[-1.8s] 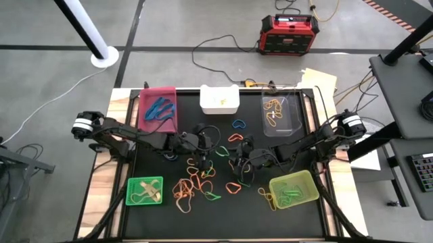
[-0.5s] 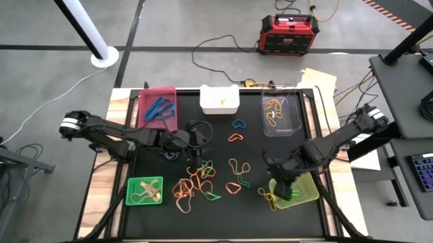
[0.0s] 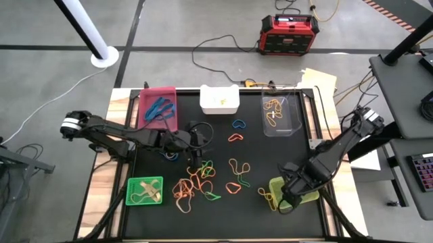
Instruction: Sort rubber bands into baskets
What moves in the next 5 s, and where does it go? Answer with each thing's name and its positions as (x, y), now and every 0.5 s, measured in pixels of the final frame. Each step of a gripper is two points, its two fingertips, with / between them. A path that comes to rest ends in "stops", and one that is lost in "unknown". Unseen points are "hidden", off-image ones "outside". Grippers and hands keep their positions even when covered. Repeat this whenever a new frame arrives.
yellow rubber band: (239, 167) (239, 167) (239, 167) (239, 167) (239, 167) (238, 166) (231, 161) (231, 161) (231, 163) (242, 143) (253, 123)
left gripper: (205, 148)/(204, 156) (205, 148)/(204, 156) (204, 151)/(202, 159) (195, 147)/(193, 155) (196, 148)/(194, 157) (200, 151)/(198, 159) stops
right gripper: (283, 192)/(285, 194) (279, 189)/(286, 195) (270, 181)/(276, 188) (242, 170)/(246, 179) (234, 166)/(237, 175) (233, 166)/(235, 171) (231, 161)/(232, 164) (231, 162)/(232, 164) (232, 164)/(233, 166) (242, 146)/(243, 148) (252, 128)/(253, 130)

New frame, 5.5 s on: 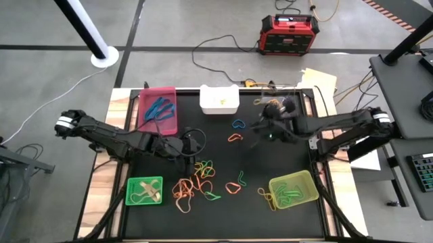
yellow rubber band: (264, 103) hidden hidden (273, 115) stops
green rubber band: (207, 167) (207, 167) (207, 167) (207, 167) (207, 167) (207, 167) (207, 168) (208, 168) (211, 164) (214, 156) (217, 153)
left gripper: (198, 153)/(196, 161) (201, 154)/(199, 162) (203, 155)/(200, 163) (202, 159)/(199, 168) (204, 163)/(201, 171) (207, 164)/(204, 172) (207, 166)/(205, 172) (207, 167)/(206, 171) (210, 162)/(209, 164) (213, 153)/(212, 155) (213, 149)/(212, 153)
right gripper: (262, 110)/(262, 112) (271, 108)/(271, 113) (270, 110)/(270, 119) (260, 124)/(261, 133) (257, 142)/(260, 151) (256, 145)/(259, 153) (256, 145)/(258, 154) (256, 145)/(258, 154) (252, 148)/(254, 157) (236, 151)/(239, 163) (227, 153)/(229, 163)

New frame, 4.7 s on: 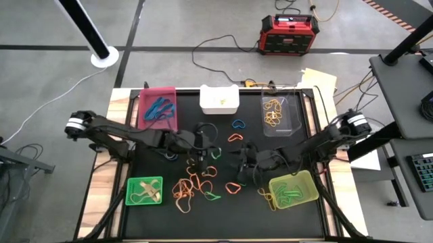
green rubber band: (216, 153) (218, 153) (219, 153) (221, 153) hidden hidden hidden hidden hidden (282, 192) (282, 192)
orange rubber band: (210, 171) (210, 171) (210, 171) (210, 171) (210, 171) (210, 171) (210, 171) (210, 172) (210, 172) (211, 172) (214, 148)
left gripper: (213, 150)/(212, 152) (212, 149)/(211, 153) (211, 147)/(210, 154) (210, 147)/(208, 156) (207, 150)/(206, 158) (206, 151)/(204, 159) (207, 151)/(205, 160) (208, 156)/(206, 164) (209, 164)/(207, 171) (209, 171)/(208, 173) (213, 146)/(213, 148)
right gripper: (228, 153)/(230, 165) (226, 154)/(228, 162) (224, 154)/(225, 159) (229, 158)/(230, 160) (261, 173)/(262, 174) (279, 186)/(280, 187) (278, 186)/(283, 191) (271, 180)/(277, 187) (260, 171)/(266, 180) (253, 163)/(258, 174) (253, 162)/(257, 173)

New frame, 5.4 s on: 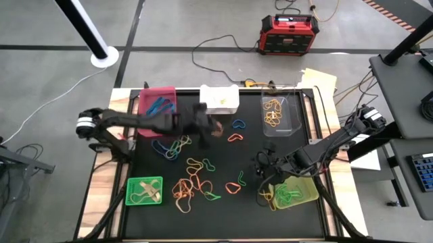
orange rubber band: (217, 129) hidden hidden (219, 100) stops
left gripper: (216, 127)/(216, 129) (214, 97)/(216, 102) (212, 101)/(215, 109) (206, 130)/(206, 138) (200, 166)/(196, 173) (194, 166)/(191, 173) (194, 167)/(191, 173) (194, 169)/(192, 172) (195, 167)/(193, 170) (199, 164)/(196, 170) (198, 165)/(195, 172)
right gripper: (252, 161)/(257, 173) (252, 159)/(256, 170) (252, 159)/(256, 170) (252, 159)/(256, 170) (250, 159)/(254, 170) (248, 159)/(253, 170) (248, 159)/(253, 170) (248, 159)/(253, 170) (245, 160)/(249, 172) (232, 159)/(235, 170) (226, 159)/(228, 170)

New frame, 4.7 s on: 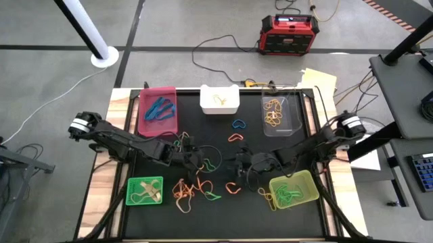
yellow rubber band: (197, 166) (197, 166) (197, 166) (198, 166) (200, 165) (201, 165) (202, 163) (203, 161) (206, 157) (210, 152) hidden
left gripper: (202, 163)/(198, 171) (196, 165)/(193, 173) (194, 168)/(193, 170) (196, 166)/(195, 168) (198, 164)/(197, 166) (200, 161)/(200, 163) (202, 158)/(202, 160) (205, 155)/(204, 157) (204, 149)/(205, 155) (203, 144)/(205, 153) (196, 139)/(199, 151)
right gripper: (226, 159)/(229, 169) (225, 159)/(228, 170) (225, 159)/(228, 170) (224, 161)/(227, 172) (223, 162)/(226, 173) (221, 164)/(225, 175) (215, 159)/(218, 169) (208, 155)/(210, 164) (209, 152)/(211, 158) (212, 149)/(213, 153) (237, 126)/(237, 128)

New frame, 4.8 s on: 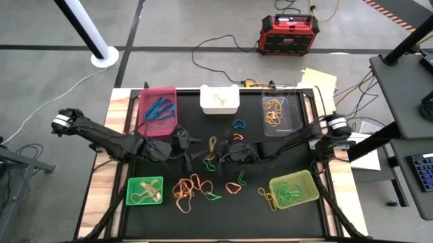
yellow rubber band: (212, 148) (273, 117) (273, 118) (273, 114) stops
beige rubber band: (183, 202) (183, 202) (183, 202) (183, 202) (183, 202) (183, 202) (183, 202) hidden hidden hidden (166, 196)
left gripper: (202, 140)/(205, 153) (196, 144)/(199, 155) (189, 159)/(188, 169) (189, 179)/(182, 187) (194, 189)/(186, 196) (193, 193)/(187, 198) (189, 196)/(188, 197) (187, 196)/(185, 198) (184, 197)/(183, 198) (177, 195)/(176, 196) (164, 191)/(163, 192)
right gripper: (214, 148)/(214, 150) (258, 117)/(258, 119) (272, 108)/(271, 114) (263, 118)/(263, 127) (256, 132)/(258, 141) stops

